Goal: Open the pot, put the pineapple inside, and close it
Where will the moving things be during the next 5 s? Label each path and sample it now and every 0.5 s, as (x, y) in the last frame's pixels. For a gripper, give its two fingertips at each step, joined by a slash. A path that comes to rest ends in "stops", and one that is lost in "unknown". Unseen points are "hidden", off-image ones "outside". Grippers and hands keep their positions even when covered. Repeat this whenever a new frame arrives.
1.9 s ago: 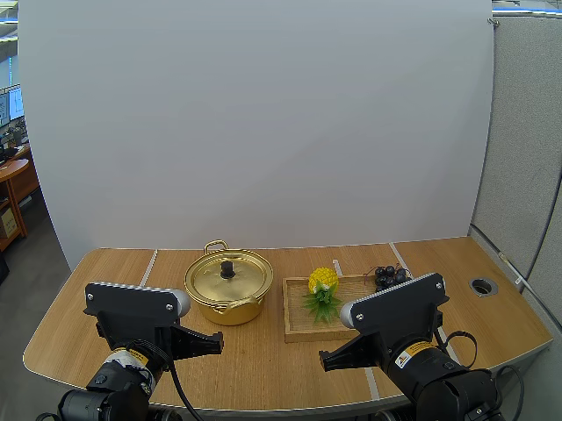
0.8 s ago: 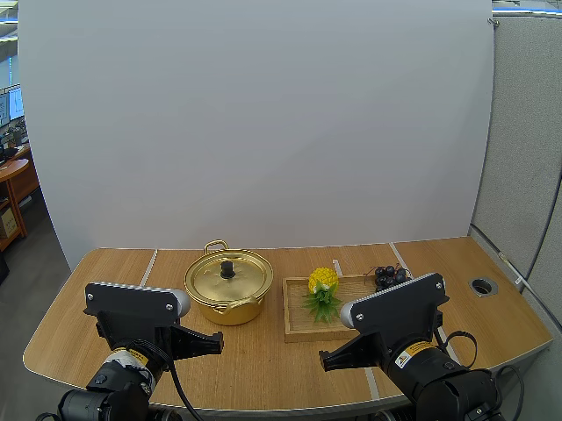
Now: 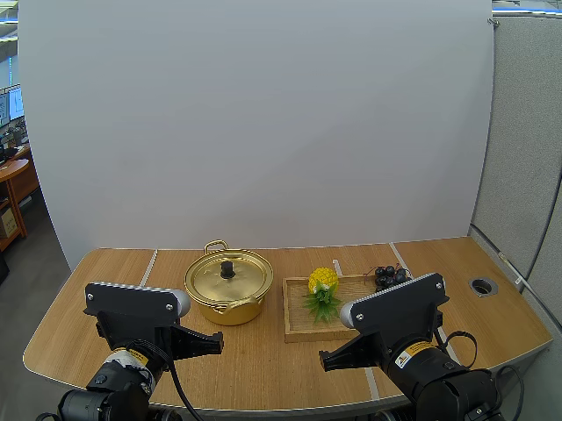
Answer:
robot's left gripper: (178, 307)/(178, 307) (176, 302)/(176, 302) (160, 253)/(160, 253) (145, 209)/(145, 209) (140, 214)/(140, 214) (170, 214)/(170, 214) (192, 218)/(192, 219) (169, 206)/(214, 214) (186, 229)/(224, 245) (200, 227)/(233, 240) (209, 256)/(238, 267)
robot's right gripper: (362, 320)/(362, 320) (361, 320)/(361, 320) (365, 281)/(365, 281) (378, 239)/(378, 239) (380, 268)/(380, 268) (367, 271)/(367, 271) (357, 267)/(357, 267) (346, 264)/(384, 257) (339, 260)/(387, 252) (339, 259)/(387, 251) (338, 255)/(386, 247)

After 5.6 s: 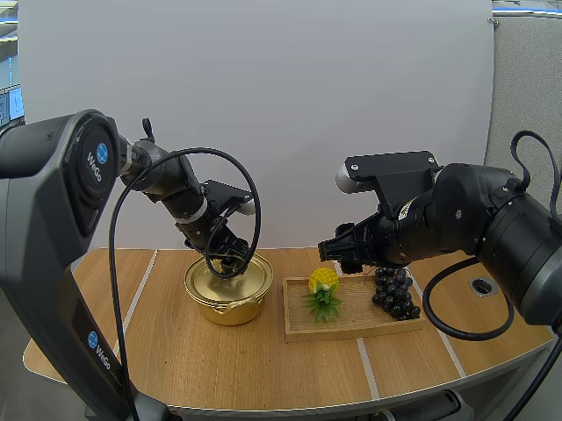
gold pot lid with black knob: (228, 276) (228, 276) (224, 229) (218, 169) (188, 73) (158, 5) hidden hidden hidden hidden hidden
robot's left gripper: (220, 257)/(247, 270) (221, 262)/(248, 276) (230, 266)/(240, 271) (222, 177)/(234, 182) (174, 28)/(191, 34) outside outside stops
robot's right gripper: (338, 255)/(386, 247) (338, 255)/(386, 247) (338, 255)/(386, 247) (338, 254)/(386, 247) (338, 254)/(386, 246) (337, 253)/(385, 246) (331, 246)/(376, 241) (317, 224)/(357, 221) (309, 242)/(346, 241) (307, 270)/(343, 270) (306, 281)/(341, 282)

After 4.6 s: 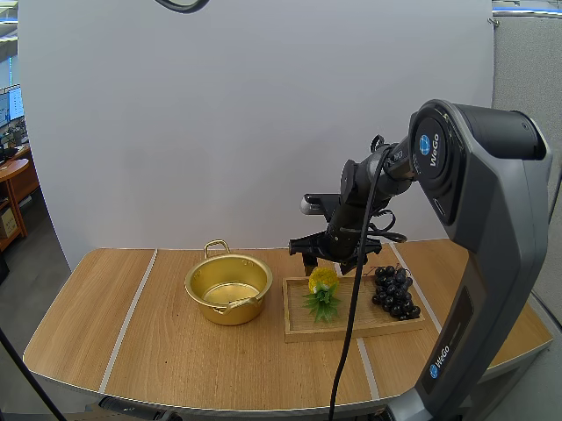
yellow toy pineapple: (323, 293) (323, 293) (323, 289) (313, 266) (262, 234) (226, 249) (224, 269) (226, 281) (227, 284) stops
robot's right gripper: (307, 273)/(343, 273) (306, 284)/(341, 284) (307, 291)/(340, 291) (297, 259)/(331, 256) (224, 218)/(259, 209) (193, 244)/(226, 233) (201, 273)/(231, 260) (205, 291)/(234, 276) (206, 287)/(234, 271) (207, 286)/(235, 271) (205, 277)/(235, 261)

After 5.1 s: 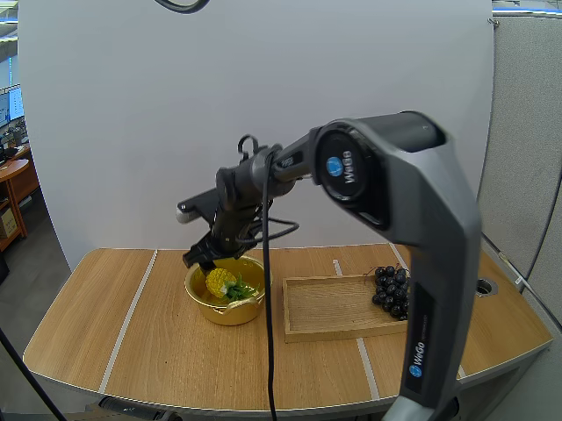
gold pot lid with black knob: hidden hidden hidden hidden hidden hidden hidden (157, 48) (180, 124) (208, 209) (219, 245)
robot's left gripper: outside outside outside outside outside outside outside outside (191, 114)/(205, 122) (210, 199)/(222, 206) (224, 234)/(234, 240)
robot's right gripper: (205, 270)/(235, 254) (210, 203)/(248, 188) (254, 175)/(302, 157) (304, 218)/(355, 193) (354, 271)/(355, 270) (353, 309)/(353, 309) stops

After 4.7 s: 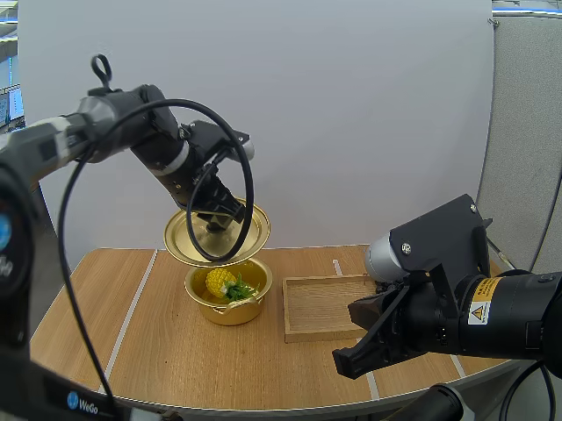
gold pot lid with black knob: (217, 232) (221, 255) (224, 269) (225, 272) (227, 275) stops
robot's left gripper: (220, 217)/(231, 223) (225, 242)/(235, 248) (228, 261)/(238, 266) (230, 259)/(240, 264) (231, 265)/(241, 270) (229, 265)/(245, 273) (220, 222)/(249, 239) (208, 170)/(243, 194) (144, 150)/(198, 185) (120, 193)/(185, 229) (157, 255)/(159, 256)
robot's right gripper: (355, 312)/(355, 312) (355, 312)/(355, 312) (355, 312)/(355, 312) (355, 312)/(355, 312) (355, 312)/(355, 312) (355, 312)/(355, 312) (355, 312)/(355, 312) (355, 312)/(355, 312) (357, 311)/(357, 311) (361, 309)/(361, 309) (369, 288)/(369, 288)

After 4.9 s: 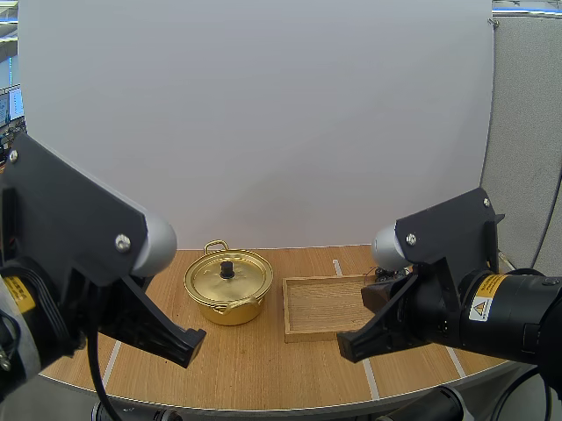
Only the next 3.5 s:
robot's left gripper: (152, 247)/(161, 251) (157, 246)/(157, 246) (136, 187)/(136, 187) (157, 256)/(157, 256) (160, 272)/(160, 272) (172, 301)/(172, 301) (170, 307)/(170, 307) (170, 307)/(170, 307)
robot's right gripper: (367, 295)/(367, 295) (376, 241)/(376, 241) (381, 220)/(381, 220) (371, 264)/(371, 264) (373, 289)/(373, 289) (373, 314)/(373, 314) stops

